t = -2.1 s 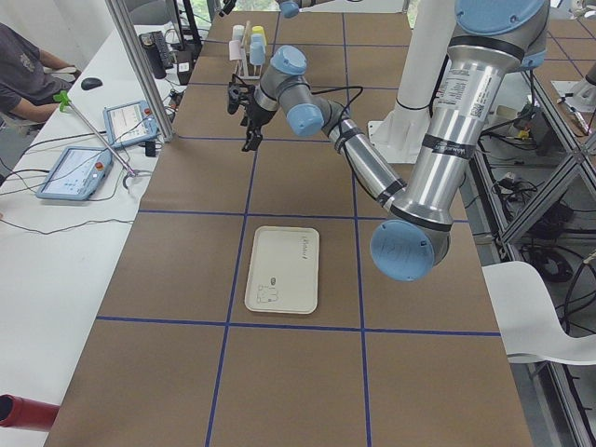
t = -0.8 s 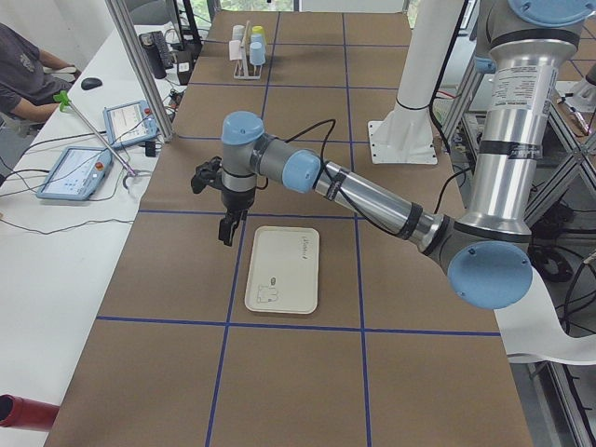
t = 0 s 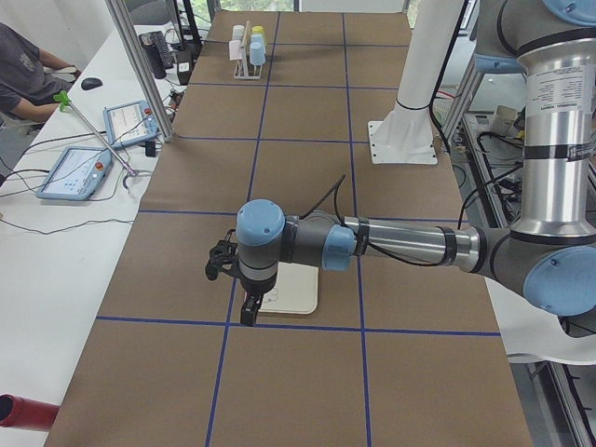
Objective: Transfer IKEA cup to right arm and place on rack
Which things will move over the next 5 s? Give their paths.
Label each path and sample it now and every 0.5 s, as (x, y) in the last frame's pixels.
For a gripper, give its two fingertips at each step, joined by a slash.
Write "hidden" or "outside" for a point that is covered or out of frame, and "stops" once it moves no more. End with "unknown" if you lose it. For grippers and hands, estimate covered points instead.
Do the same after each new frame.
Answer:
robot's left gripper: (252, 320)/(264, 288) (265, 351)/(273, 314) (264, 354)/(267, 318) (261, 321)/(263, 288) (264, 322)/(267, 289) (265, 322)/(267, 289) (264, 322)/(266, 289) (264, 322)/(266, 289) (264, 321)/(266, 288) (266, 323)/(270, 290) (267, 323)/(272, 290)

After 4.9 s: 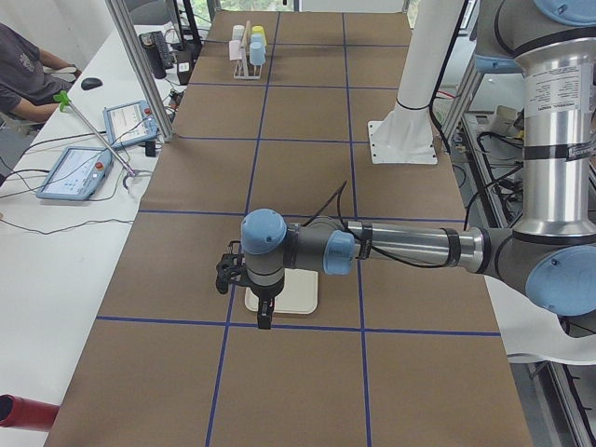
robot's left gripper: (267, 323)/(272, 290) (268, 320)/(272, 287) (268, 320)/(273, 286) (268, 320)/(272, 287) (268, 320)/(273, 287) (271, 320)/(275, 287) (262, 320)/(267, 287) (258, 318)/(263, 285) (248, 316)/(254, 283) (236, 318)/(243, 285) (236, 318)/(243, 285)

